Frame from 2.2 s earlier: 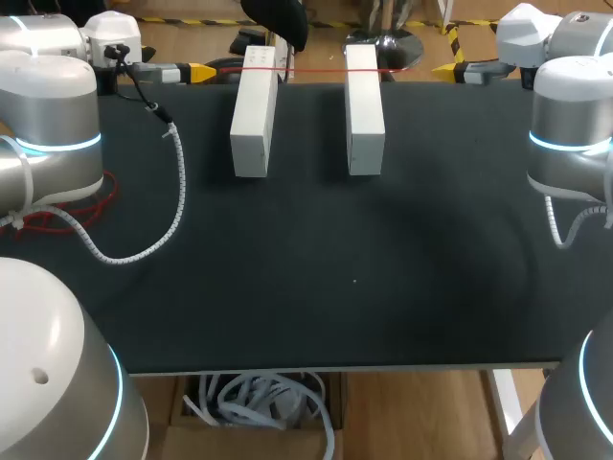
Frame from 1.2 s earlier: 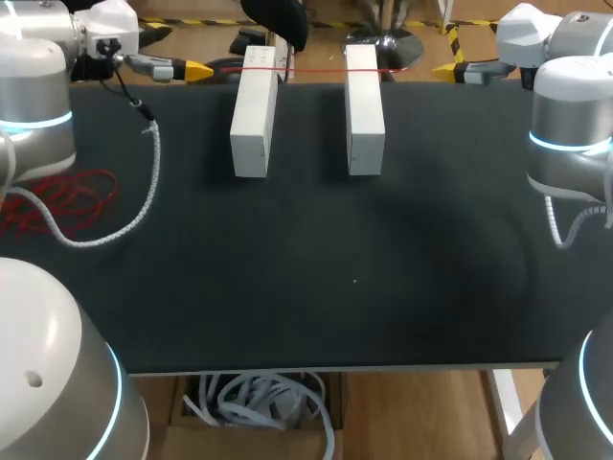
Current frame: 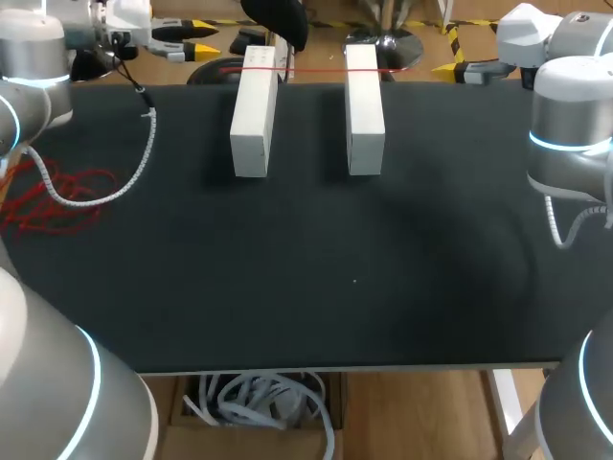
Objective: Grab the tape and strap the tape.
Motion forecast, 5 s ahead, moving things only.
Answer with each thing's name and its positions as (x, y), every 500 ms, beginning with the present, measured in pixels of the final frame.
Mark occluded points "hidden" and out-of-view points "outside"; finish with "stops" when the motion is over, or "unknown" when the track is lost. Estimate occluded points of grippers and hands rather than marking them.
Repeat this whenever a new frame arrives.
robot's left gripper: (212, 40) (217, 49) (220, 59) (218, 60) (218, 65) (219, 68) (219, 69) (219, 71) (220, 72) (221, 72) (220, 62)

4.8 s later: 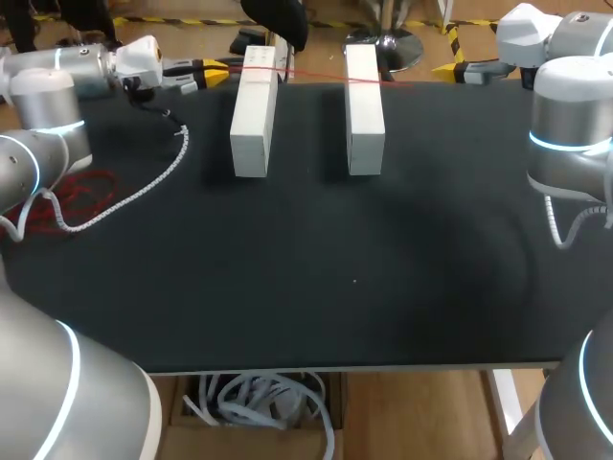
red wire strip: (318, 75) (318, 73) (319, 72) (315, 77) (321, 70) (327, 74) (332, 76) (336, 77) (339, 77) (342, 76) (345, 74)
robot's left gripper: (222, 70) (214, 49) (216, 42) (213, 42) (217, 36) (223, 39) (217, 56) (215, 68) stops

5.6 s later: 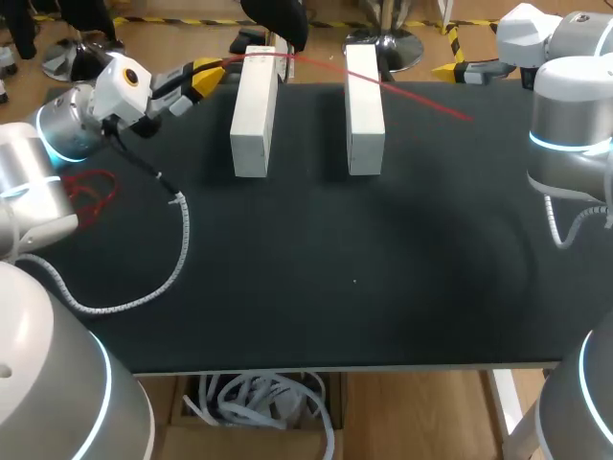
robot's right gripper: (464, 51) (506, 55) (533, 73) (524, 84) (524, 87) (512, 103) (486, 114) (460, 106) (450, 94) (434, 80) (434, 80)

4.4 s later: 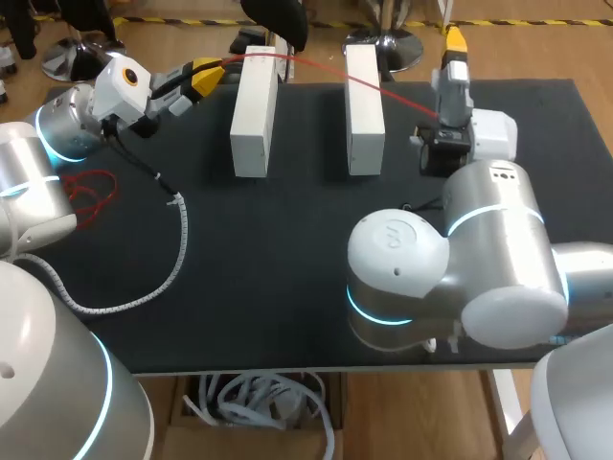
red wire strip: (346, 76) (349, 71) (349, 69) (350, 68) (351, 68) (351, 69) (351, 67) stops

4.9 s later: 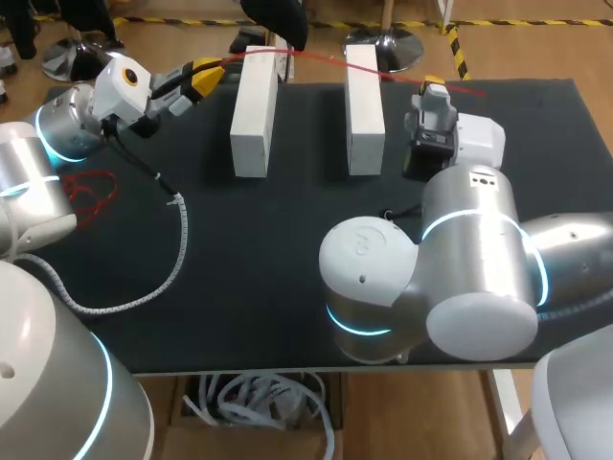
red wire strip: (353, 65) (354, 63) (355, 55) (356, 47) (354, 68) (352, 90) (351, 111) (355, 112) (355, 112) (362, 110) (375, 98)
robot's left gripper: (216, 67) (222, 74) (225, 64) (227, 62) (224, 52) (236, 49) (241, 46) (249, 46) stops
robot's right gripper: (429, 86) (429, 86) (429, 86) (429, 86) (429, 86) (429, 86) (429, 86) (429, 86) (429, 86) (439, 82) (448, 58)

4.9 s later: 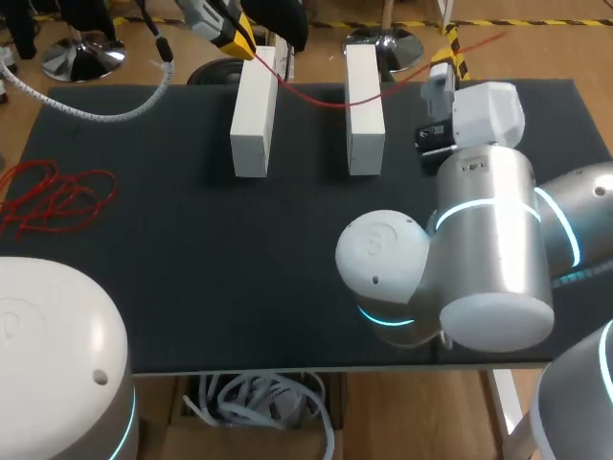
red wire strip: (374, 98) (378, 98) (379, 102) (377, 98) (375, 95) (376, 91) (376, 87) (370, 94) (361, 103) (352, 105) (340, 103)
robot's right gripper: (447, 60) (447, 51) (440, 53) (438, 37) (436, 34) (438, 37) (446, 34) (417, 38) (386, 42) (376, 47) (366, 48)

